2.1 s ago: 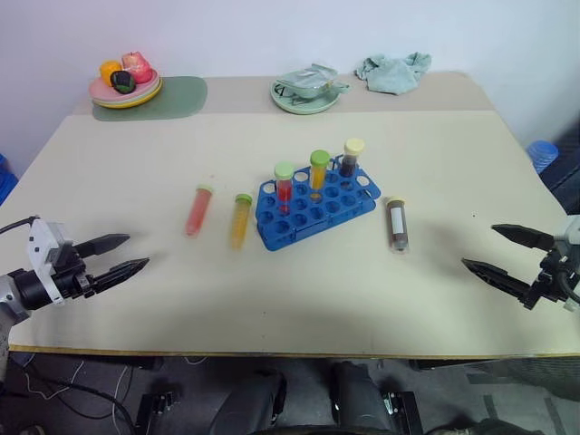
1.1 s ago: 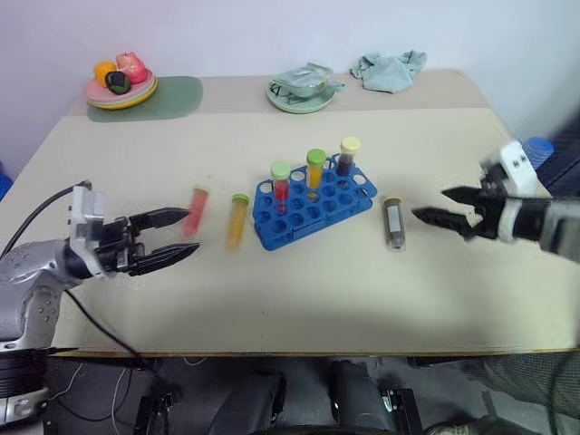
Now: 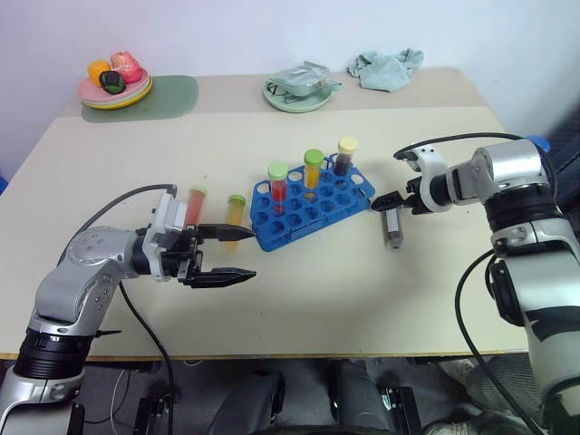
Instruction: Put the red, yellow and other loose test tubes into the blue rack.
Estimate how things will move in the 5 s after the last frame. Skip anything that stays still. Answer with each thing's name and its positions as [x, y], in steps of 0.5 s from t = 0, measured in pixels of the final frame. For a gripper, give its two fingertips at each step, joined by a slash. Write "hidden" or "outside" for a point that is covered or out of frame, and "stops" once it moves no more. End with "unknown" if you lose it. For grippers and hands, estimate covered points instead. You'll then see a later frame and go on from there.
brown test tube with cream cap: [392, 223] [382, 196] [369, 166] [365, 147] [363, 158] [355, 165] [354, 173] [357, 178] stops
left gripper: [256, 235]/[256, 274] [249, 233]/[251, 272] [241, 232]/[244, 268] [229, 231]/[235, 265] [217, 230]/[226, 263] [215, 229]/[225, 262] [195, 211]/[214, 236] [166, 178]/[197, 186] [191, 187]/[214, 194] [215, 196]/[231, 202] [223, 204]/[237, 211]
right gripper: [376, 198]/[371, 208] [379, 168]/[367, 177] [380, 131]/[357, 139] [385, 114]/[360, 118] [384, 131]/[362, 131] [374, 141]/[352, 144] [379, 139]/[350, 155] [398, 127]/[359, 163] [388, 150]/[359, 191] [377, 173]/[359, 220] [374, 183]/[359, 233]

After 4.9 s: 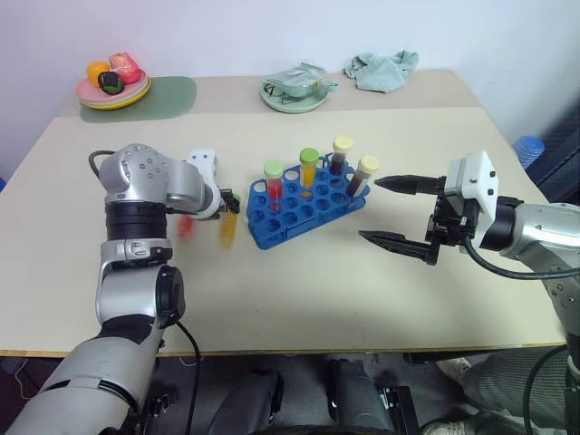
yellow test tube with green cap: [229, 221] [221, 221] [200, 209] [261, 210] [312, 188] [331, 169] [338, 177] [335, 179] [335, 181] stops
left gripper: [225, 204]/[238, 211] [217, 207]/[232, 210] [205, 195]/[212, 201] [266, 195]/[276, 212] [314, 168]/[327, 182] [333, 150]/[347, 162] [339, 159]/[355, 171] [337, 163]/[351, 175] [334, 166]/[349, 180] [328, 172]/[348, 188] [321, 177]/[347, 195]
right gripper: [373, 182]/[358, 232] [377, 186]/[362, 236] [379, 185]/[362, 234] [382, 187]/[362, 234] [400, 198]/[373, 243] [422, 222]/[388, 261] [433, 231]/[395, 269] [434, 223]/[395, 262] [434, 217]/[395, 256] stops

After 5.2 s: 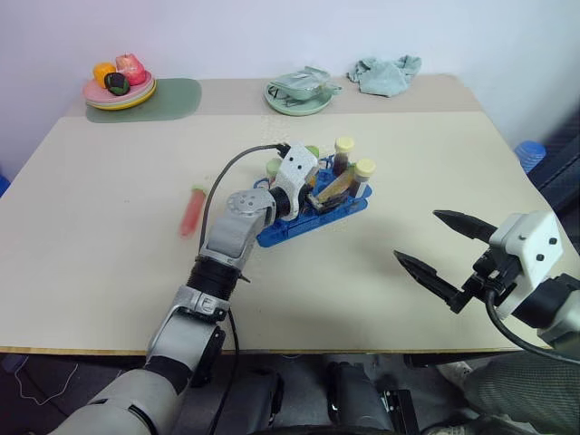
yellow test tube with green cap: [337, 186] [338, 186] [338, 186] [337, 184] [319, 143] [273, 125] [216, 155] [214, 180] [218, 197] [203, 207] [202, 209]
red test tube with light green cap: [193, 211] [193, 211] [193, 211] [193, 211] hidden hidden [194, 211] [195, 211] hidden [175, 209] [169, 208]
left gripper: [319, 179]/[346, 198] [317, 188]/[338, 205] [322, 189]/[333, 202] [319, 187]/[330, 200] [297, 154]/[312, 166] [254, 142]/[271, 149] [204, 168]/[220, 171] [200, 191]/[216, 193] [203, 209]/[220, 212] [185, 222]/[212, 226] [177, 216]/[218, 223]
right gripper: [432, 212]/[393, 251] [433, 213]/[394, 252] [433, 214]/[394, 253] [433, 214]/[394, 252] [424, 210]/[388, 249] [409, 204]/[378, 245] [392, 201]/[367, 243] [384, 201]/[362, 243] [382, 200]/[361, 243] [378, 197]/[358, 241] [374, 197]/[356, 242]

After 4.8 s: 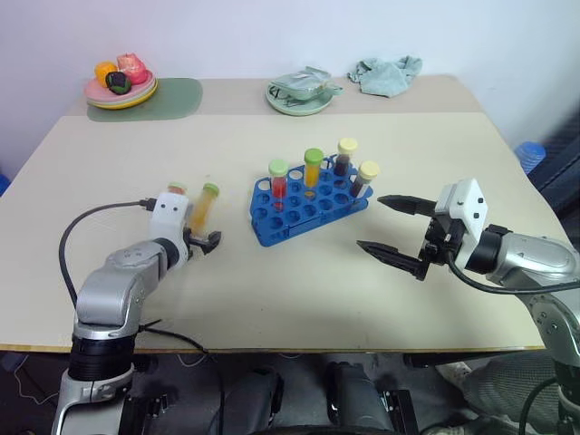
yellow test tube with green cap: [202, 209] [201, 209] [199, 208] [198, 208] [202, 209] [207, 204] [230, 183] [279, 152] [326, 172] [333, 175] [333, 178]
red test tube with light green cap: [169, 208] [168, 208] [167, 208] [169, 208] hidden hidden [156, 213] hidden [165, 208] stops
left gripper: [178, 227]/[219, 233] [176, 201]/[217, 208] [182, 198]/[220, 204] [186, 198]/[222, 204] [193, 198]/[221, 203] [207, 190]/[223, 197] [236, 165]/[250, 179] [282, 131]/[297, 143] [327, 151]/[343, 165] [333, 157]/[349, 169] [331, 161]/[346, 174]
right gripper: [376, 198]/[356, 241] [370, 194]/[356, 243] [364, 195]/[354, 247] [358, 195]/[347, 247] [354, 191]/[343, 242] [359, 191]/[346, 241] [371, 193]/[354, 240] [383, 196]/[361, 240] [395, 199]/[366, 242] stops

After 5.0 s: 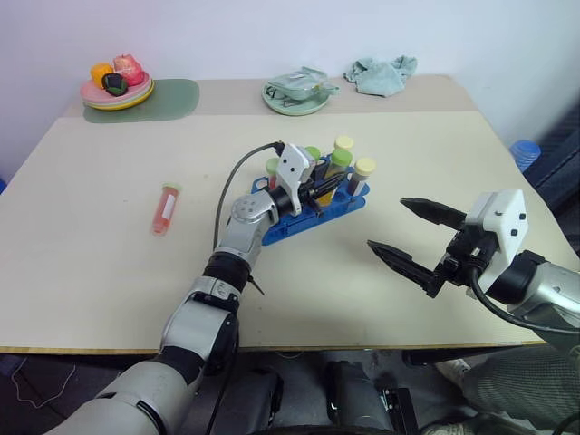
brown test tube with cream cap: [359, 178] [359, 177] [358, 177] [357, 176] [354, 175] [351, 174] [347, 174] [347, 175] [354, 177] stops
yellow test tube with green cap: [333, 178] [330, 182] [327, 187] [325, 191] [322, 190] [319, 190] [316, 189] [316, 190] [323, 192] stops
red test tube with light green cap: [165, 209] [164, 209] [164, 209] [162, 208] [159, 209] [156, 210] [167, 198] [201, 182] [249, 188] [292, 186] [295, 187]
left gripper: [331, 161]/[346, 174] [269, 168]/[291, 177] [207, 174]/[236, 180] [156, 188]/[191, 190] [154, 193]/[181, 196] [151, 197]/[171, 201] [164, 187]/[177, 191] [204, 171]/[214, 180] [249, 176]/[261, 189] [291, 172]/[304, 185] [294, 173]/[307, 186]
right gripper: [400, 200]/[367, 241] [379, 194]/[352, 238] [359, 188]/[337, 235] [339, 182]/[322, 232] [341, 184]/[324, 234] [343, 187]/[325, 237] [347, 187]/[328, 236] [352, 187]/[332, 236] [368, 191]/[343, 237] [396, 203]/[362, 245] [412, 221]/[377, 260]

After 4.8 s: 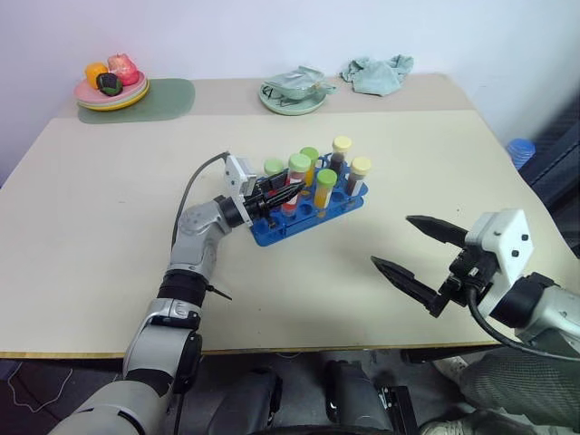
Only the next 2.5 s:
red test tube with light green cap: [294, 185] [297, 189] [296, 190] [296, 195] [291, 203] [290, 205]
left gripper: [293, 171]/[305, 184] [296, 176]/[309, 189] [296, 176]/[309, 189] [295, 184]/[308, 197] [296, 180]/[312, 206] [254, 197]/[273, 226]
right gripper: [405, 217]/[371, 257] [423, 227]/[386, 264] [428, 233]/[391, 269] [432, 235]/[395, 273] [432, 229]/[395, 266] [431, 230]/[394, 261]

